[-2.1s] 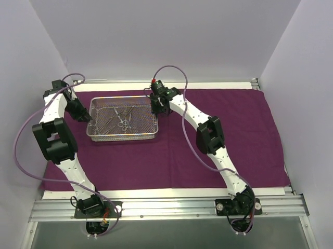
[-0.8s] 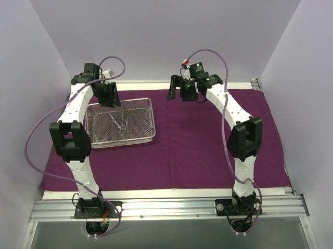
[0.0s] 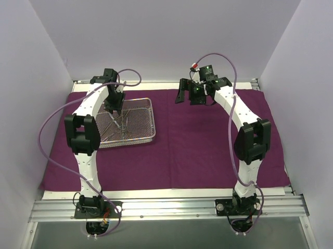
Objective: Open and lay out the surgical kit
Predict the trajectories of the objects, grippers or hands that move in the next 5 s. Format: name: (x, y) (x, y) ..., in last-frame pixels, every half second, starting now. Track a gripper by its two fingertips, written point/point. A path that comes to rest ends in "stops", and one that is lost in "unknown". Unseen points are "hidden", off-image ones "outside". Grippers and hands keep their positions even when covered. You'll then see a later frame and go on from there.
straight steel tweezers: (120, 118) (118, 119) (116, 119) (114, 120) (114, 121) (113, 117) (138, 110) (143, 101) (146, 95) (148, 97) (165, 102)
curved-tip steel tweezers: (125, 117) (122, 117) (120, 117) stops
left gripper: (111, 114)/(120, 115) (110, 117)/(118, 117) (110, 120)/(115, 120) (110, 123)/(113, 122) (112, 126)/(114, 125) (111, 121)/(113, 120) (138, 114)/(140, 112) (143, 105)/(145, 104) (147, 100)/(148, 98) (146, 102)/(147, 99) (135, 109)/(137, 100)
right gripper: (176, 103)/(191, 105) (176, 103)/(191, 105) (176, 103)/(191, 106) (175, 105)/(190, 107) (175, 104)/(189, 107) (164, 105)/(180, 106) (159, 99)/(169, 103) (153, 93)/(160, 97) (147, 88)/(152, 93) (146, 92)/(148, 94) (171, 101)/(173, 102)

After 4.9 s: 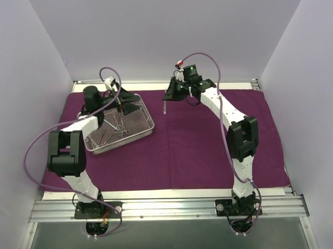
straight steel tweezers: (165, 102) hidden hidden (245, 141) (245, 141) (245, 141) (246, 142) (245, 141) stops
left gripper: (139, 108)/(140, 98) (108, 118)/(119, 110) (99, 121)/(114, 115) (101, 122)/(116, 116) (101, 122)/(116, 116) (102, 124)/(116, 118) (103, 125)/(117, 119) (103, 124)/(117, 118) (105, 123)/(118, 117) stops
right gripper: (163, 99)/(165, 100) (221, 114)/(223, 114) (240, 134)/(243, 135) (242, 139)/(245, 139) (242, 138)/(245, 138) stops

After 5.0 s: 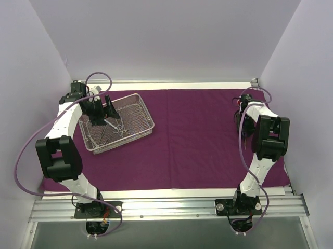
curved-tip steel tweezers: (119, 118) (119, 118) (119, 118) (119, 118) (119, 118) (120, 117) (142, 107) (152, 100) (157, 99) (183, 110) (217, 125)
left gripper: (106, 125)/(120, 118) (106, 125)/(117, 120) (108, 118)/(118, 116) (111, 115)/(120, 114) (116, 117)/(120, 116) (119, 115)/(121, 114) (142, 106)/(143, 105) (152, 99)/(153, 98) (156, 98)/(157, 96) (139, 104)/(146, 101) (117, 112)/(130, 107)
right gripper: (242, 137)/(247, 136) (222, 113)/(232, 114) (205, 115)/(215, 115) (195, 116)/(204, 116) (197, 118)/(206, 117) (195, 113)/(204, 113) (166, 106)/(172, 108) (157, 103)/(160, 106) (157, 103)/(158, 105) (182, 113)/(184, 115) (216, 127)/(218, 127)

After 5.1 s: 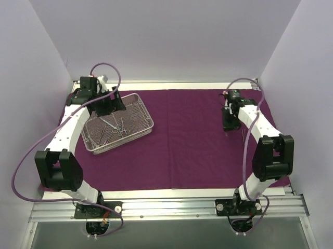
curved-tip steel tweezers: (226, 129) hidden hidden hidden (237, 140) stops
curved-tip steel tweezers: (102, 135) (102, 135) (102, 135) (102, 135) (102, 135) (102, 135) hidden hidden (102, 135) (102, 135) (108, 130)
left gripper: (111, 114)/(125, 109) (104, 118)/(118, 112) (103, 120)/(117, 112) (104, 121)/(118, 113) (106, 120)/(119, 114) (113, 117)/(122, 114) (118, 118)/(125, 117) (111, 124)/(119, 123) (98, 133)/(107, 131) (95, 136)/(102, 135) (106, 132)/(108, 131)
right gripper: (224, 130)/(227, 131) (236, 138)/(239, 138) (237, 142)/(240, 142) (235, 143)/(240, 143) (231, 139)/(239, 139) (218, 121)/(230, 121) (213, 121)/(225, 120) (211, 122)/(221, 121) (207, 121)/(217, 121) (206, 121)/(216, 120) (197, 117)/(208, 116)

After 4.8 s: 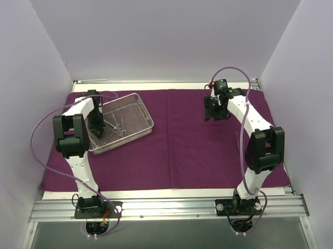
curved-tip steel tweezers: (101, 136) (121, 118) (144, 110) (156, 110) (157, 110) (187, 117) (221, 131) (231, 140) stops
left gripper: (99, 138)/(101, 136) (119, 121)/(121, 119) (143, 115)/(145, 113) (156, 115)/(157, 113) (157, 114)/(159, 112) (139, 116)/(145, 113) (121, 120)/(131, 115) (116, 121)/(126, 116) (112, 122)/(122, 116) (109, 128)/(118, 125) (107, 135)/(115, 133)
right gripper: (206, 121)/(216, 120) (181, 109)/(191, 109) (163, 106)/(170, 107) (156, 105)/(159, 107) (155, 105)/(158, 106) (186, 113)/(188, 114) (220, 128)/(222, 128) (229, 137)/(232, 137) (228, 138)/(232, 138) (220, 132)/(227, 131) (212, 125)/(222, 125)

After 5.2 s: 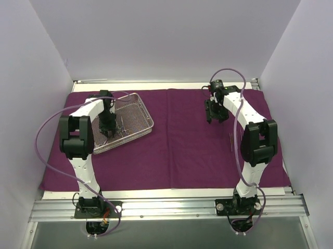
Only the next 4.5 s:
slim steel scalpel handle: (108, 140) (109, 138) (131, 119) (157, 118) (159, 109) (161, 105) (161, 104) (165, 100) (165, 99) (164, 105)
left gripper: (107, 137)/(113, 135) (108, 134)/(111, 133) (130, 114)/(132, 113) (156, 111)/(158, 110) (158, 103)/(159, 102) (159, 99)/(161, 97) (156, 101)/(159, 96) (163, 107)/(165, 105) (165, 109)/(167, 107) (163, 116)/(165, 115)
right gripper: (209, 123)/(221, 122) (207, 122)/(218, 122) (177, 109)/(186, 108) (160, 102)/(167, 103) (161, 102)/(166, 104) (159, 102)/(161, 105) (159, 102)/(160, 104) (163, 96)/(164, 98) (164, 96)/(166, 98) (173, 102)/(180, 105)

